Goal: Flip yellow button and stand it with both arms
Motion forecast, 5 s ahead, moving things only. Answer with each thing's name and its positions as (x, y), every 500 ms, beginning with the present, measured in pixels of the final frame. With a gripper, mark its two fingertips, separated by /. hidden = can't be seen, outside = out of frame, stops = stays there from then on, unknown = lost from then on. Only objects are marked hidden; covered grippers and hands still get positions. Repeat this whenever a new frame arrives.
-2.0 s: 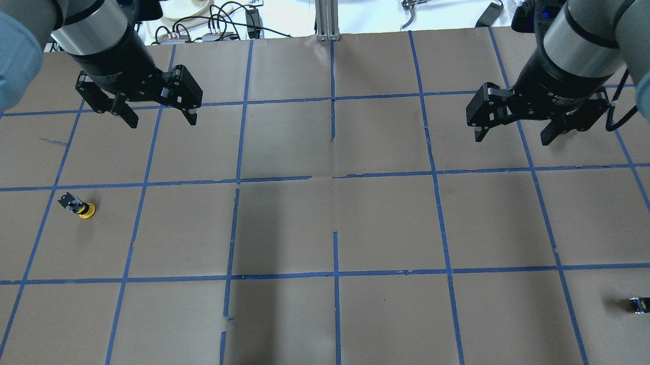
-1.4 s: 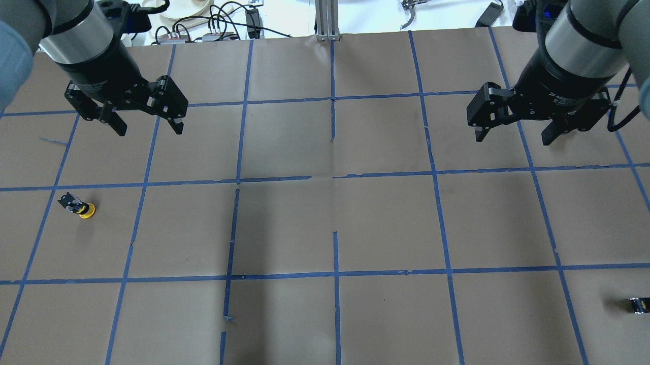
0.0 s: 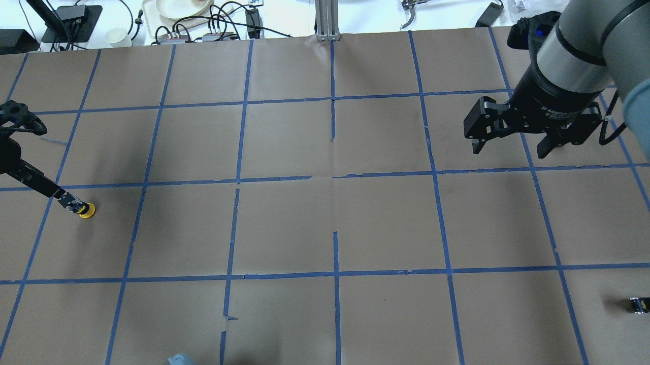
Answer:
yellow push button: (77, 206) (77, 206) (77, 205) (78, 203) (80, 201) (121, 191) (195, 169) (228, 142) (262, 112) (296, 81) (302, 80)
robot's left gripper: (32, 174)/(59, 194) (47, 185)/(68, 205) (57, 190)/(78, 210) (62, 194)/(77, 210) (66, 192)/(75, 201) (103, 183)/(111, 190) (187, 166)/(192, 166) (239, 122)/(238, 113) (283, 90)/(280, 76) (293, 90)/(290, 75) (295, 89)/(292, 75)
robot's right gripper: (477, 150)/(536, 154) (477, 150)/(536, 154) (477, 151)/(536, 155) (476, 152)/(534, 156) (474, 152)/(532, 156) (461, 145)/(516, 154) (424, 127)/(470, 155) (395, 97)/(429, 139) (370, 71)/(392, 121) (341, 59)/(361, 115) (322, 48)/(339, 105)

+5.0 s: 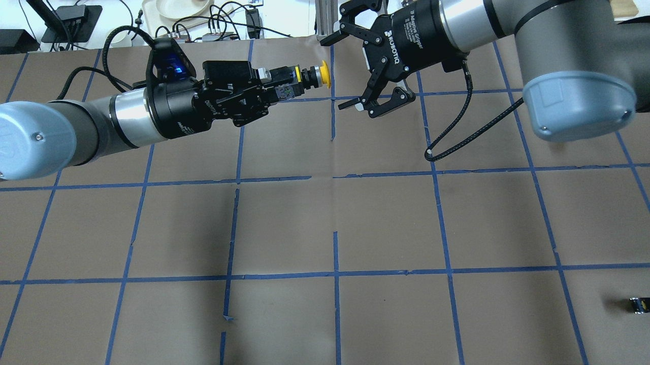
yellow push button: (302, 80) (302, 80) (302, 80) (302, 80) (302, 80) (304, 78) (310, 74) (359, 68) (408, 75) (458, 105) (509, 134)
robot's left gripper: (295, 89)/(292, 75) (295, 89)/(292, 75) (295, 88)/(291, 74) (295, 88)/(292, 74) (295, 89)/(292, 75) (295, 91)/(292, 76) (290, 100)/(282, 64) (283, 114)/(281, 76) (260, 141)/(276, 112) (213, 146)/(244, 127) (172, 139)/(214, 137)
robot's right gripper: (323, 48)/(340, 106) (314, 46)/(328, 103) (313, 59)/(325, 109) (310, 63)/(320, 104) (307, 65)/(314, 99) (307, 68)/(313, 95) (314, 64)/(319, 90) (363, 46)/(367, 72) (402, 67)/(411, 88) (439, 110)/(455, 119) (500, 129)/(515, 127)

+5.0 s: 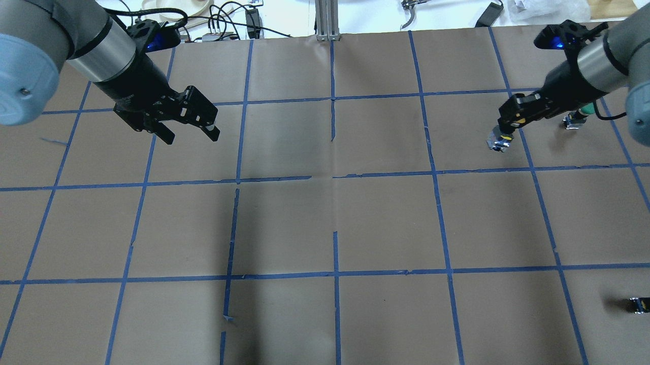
yellow push button: (505, 133) (557, 150) (597, 170) (604, 183) stops
robot's left gripper: (174, 140)/(216, 137) (163, 131)/(209, 133) (162, 128)/(209, 124) (159, 128)/(207, 121) (153, 126)/(202, 119) stops
robot's right gripper: (494, 127)/(509, 127) (552, 149)/(563, 140) (587, 173)/(593, 160) (600, 188)/(603, 173) (595, 193)/(597, 178) (600, 197)/(605, 170) (617, 188)/(635, 160) (595, 171)/(631, 156) (542, 148)/(590, 150) (491, 143)/(547, 148) (483, 140)/(545, 146)

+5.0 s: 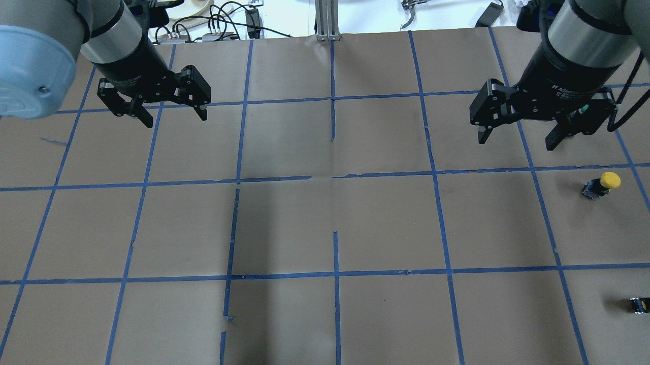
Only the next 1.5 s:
robot's right gripper: (483, 140)/(545, 146) (481, 146)/(541, 152) (479, 149)/(540, 155) (474, 149)/(534, 155)

